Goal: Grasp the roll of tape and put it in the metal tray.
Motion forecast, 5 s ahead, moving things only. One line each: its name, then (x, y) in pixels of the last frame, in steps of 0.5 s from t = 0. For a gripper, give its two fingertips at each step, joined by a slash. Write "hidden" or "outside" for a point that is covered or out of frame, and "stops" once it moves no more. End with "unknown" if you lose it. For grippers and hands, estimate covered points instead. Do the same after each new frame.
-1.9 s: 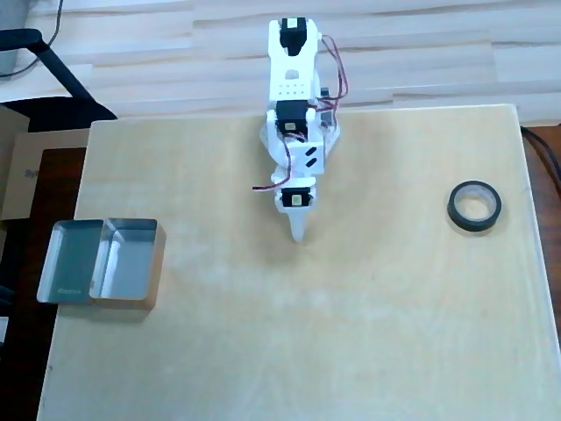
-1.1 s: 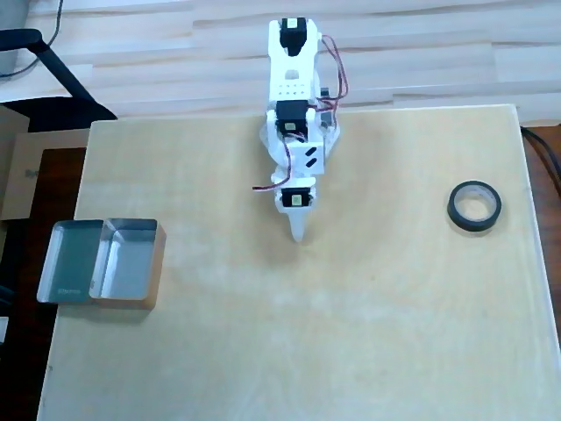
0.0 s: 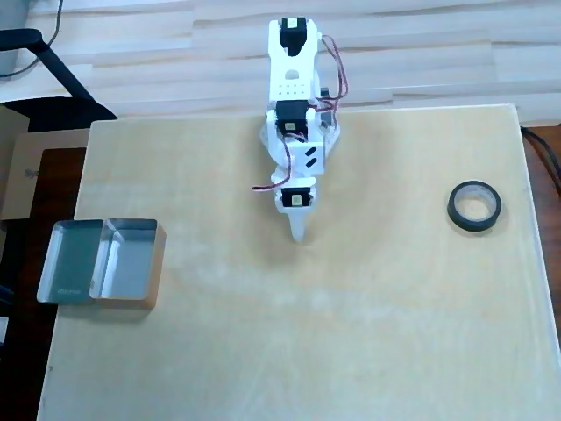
gripper: (299, 239)/(299, 239) (299, 239)/(299, 239) (299, 239)/(299, 239) (299, 239)/(299, 239) (299, 239)/(299, 239) (299, 239)/(299, 239) (299, 239)/(299, 239) (290, 185)/(290, 185) (372, 202)/(372, 202) (433, 170)/(433, 170) (456, 161)/(456, 161)

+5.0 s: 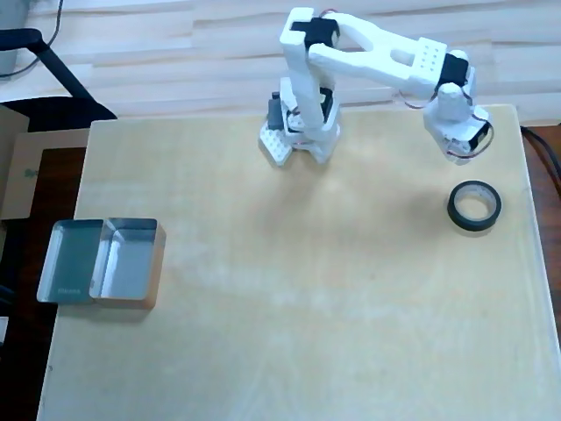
black tape roll: (474, 206) (474, 206) (474, 206) (473, 207) (470, 211) (467, 214) (477, 219) (486, 225) (318, 263) (179, 289) (156, 270)
gripper: (456, 161)/(456, 161) (485, 172)/(485, 172) (477, 187)/(487, 196) (456, 196)/(465, 207) (445, 195)/(457, 211) (436, 197)/(446, 210) (442, 197)/(443, 199) (468, 205)/(469, 206) (373, 282)/(373, 284) (183, 263)/(182, 265) (135, 226)/(133, 227)

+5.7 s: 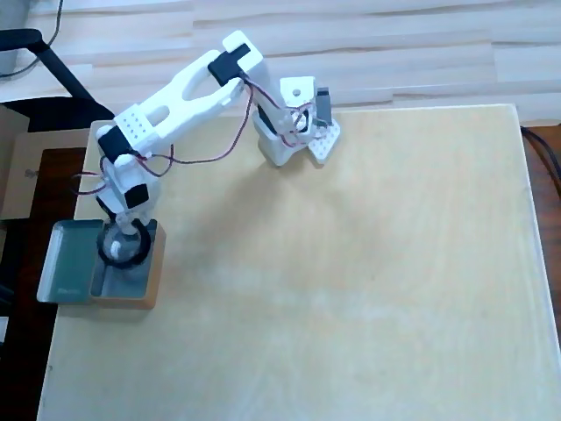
black tape roll: (124, 243) (133, 253) stops
gripper: (140, 226)/(136, 229) (140, 228)/(132, 232) (191, 280)/(191, 280) (252, 274)/(252, 274) (270, 226)/(270, 226) (280, 228)/(280, 228) stops

